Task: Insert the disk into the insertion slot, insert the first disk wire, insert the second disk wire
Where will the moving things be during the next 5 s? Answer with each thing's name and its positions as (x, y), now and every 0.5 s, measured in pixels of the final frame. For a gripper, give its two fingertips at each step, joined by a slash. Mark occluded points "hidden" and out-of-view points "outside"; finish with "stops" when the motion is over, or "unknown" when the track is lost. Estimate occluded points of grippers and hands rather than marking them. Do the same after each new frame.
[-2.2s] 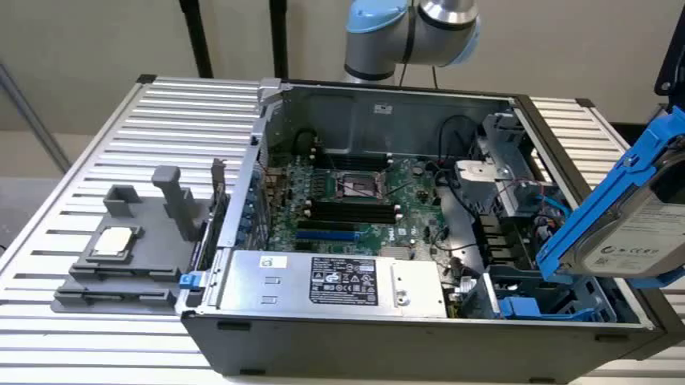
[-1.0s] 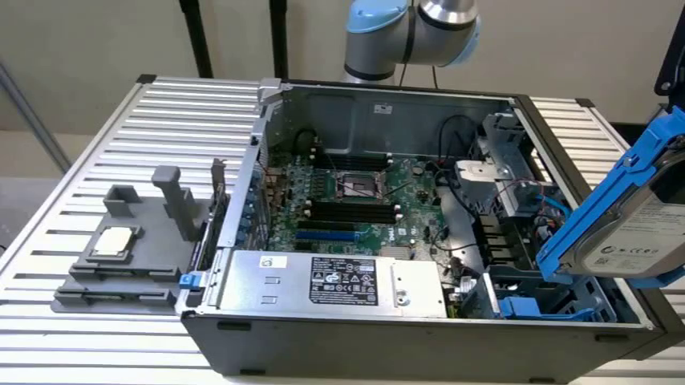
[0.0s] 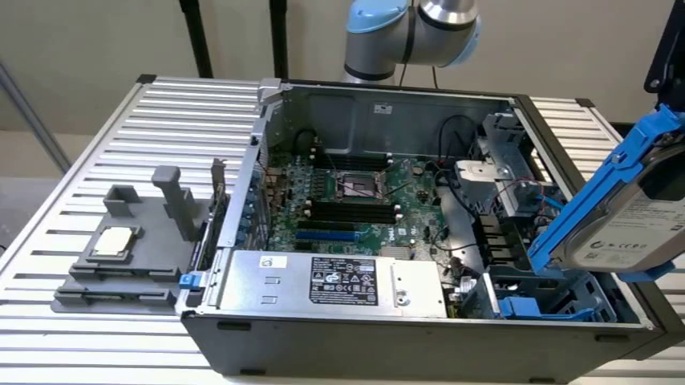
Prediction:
hard disk in blue caddy: (626, 202) (616, 203) (608, 206) (602, 213) (596, 219) (590, 225) (588, 228) (585, 231) (583, 234) stops
gripper: (638, 167)/(659, 192) (625, 169)/(644, 193) (616, 176)/(633, 201) (608, 184)/(624, 208) (600, 192)/(615, 215) (593, 199)/(607, 223) (586, 205)/(600, 228) (582, 206)/(595, 229) (584, 208)/(597, 231) (584, 210)/(596, 234) (582, 213)/(595, 236)

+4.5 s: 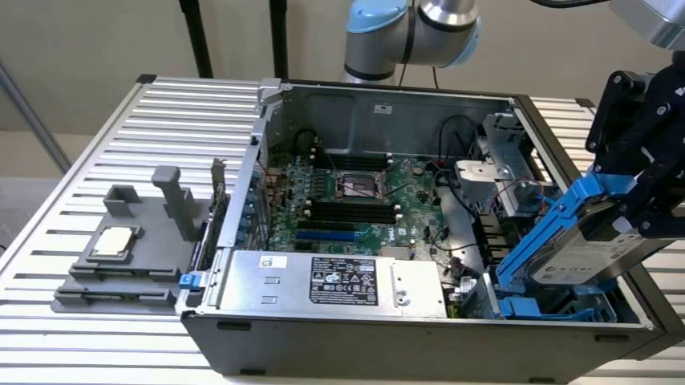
hard disk in blue caddy: (581, 236) (580, 238) (578, 239) (577, 241) (574, 243) (572, 245) (569, 245) (567, 246) (563, 249) (552, 264) (542, 278)
gripper: (584, 210)/(596, 234) (582, 213)/(595, 236) (581, 215)/(594, 239) (580, 217)/(592, 241) (577, 220)/(589, 243) (574, 222)/(586, 246) (572, 225)/(584, 248) (569, 225)/(581, 248) (566, 223)/(577, 246) stops

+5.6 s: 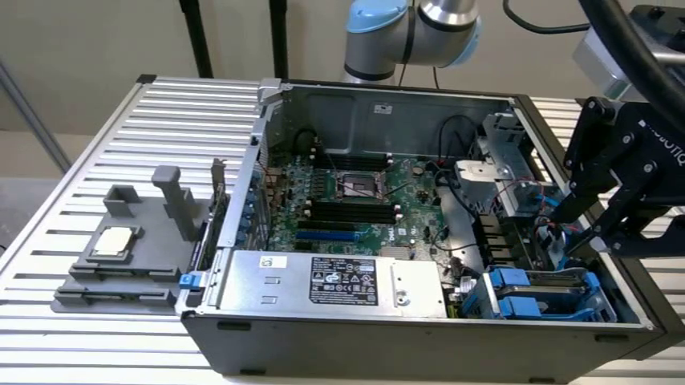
gripper: (561, 221)/(576, 252) (574, 221)/(590, 252) (575, 221)/(591, 252) (575, 221)/(591, 252) (575, 221)/(591, 252) (587, 219)/(603, 249) (598, 220)/(615, 249) (597, 223)/(613, 252) (591, 228)/(606, 256) (585, 233)/(600, 260) (580, 238)/(594, 265)

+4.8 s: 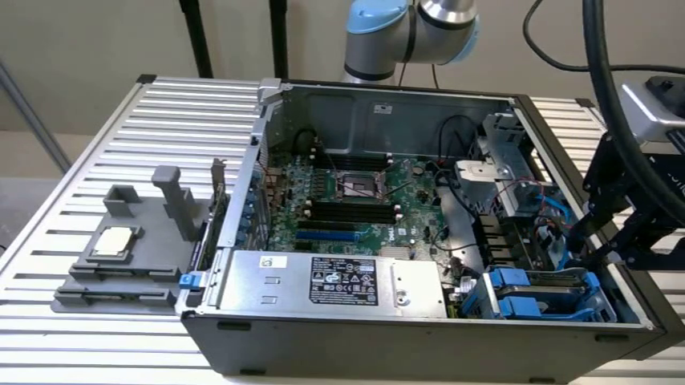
gripper: (582, 236)/(596, 263) (577, 241)/(591, 268) (571, 246)/(585, 273) (561, 237)/(576, 270) (555, 234)/(571, 267) (560, 243)/(576, 277) (567, 258)/(585, 295) (570, 258)/(587, 294) (574, 256)/(591, 292) stops

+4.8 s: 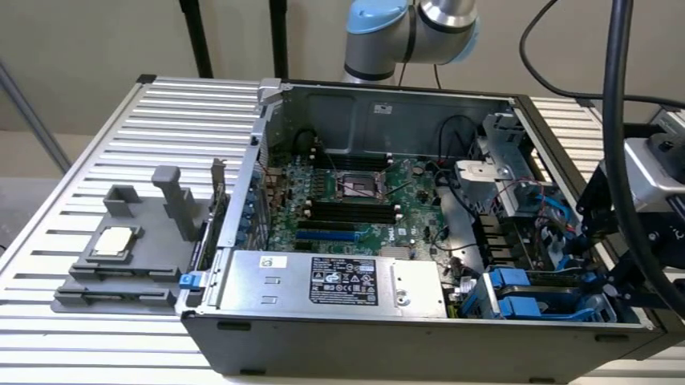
gripper: (574, 254)/(592, 290) (576, 258)/(590, 286) (577, 258)/(592, 286) (580, 261)/(590, 279) (582, 262)/(589, 274) (583, 264)/(587, 271) (574, 264)/(578, 271) (560, 263)/(564, 269) (553, 267)/(557, 274) stops

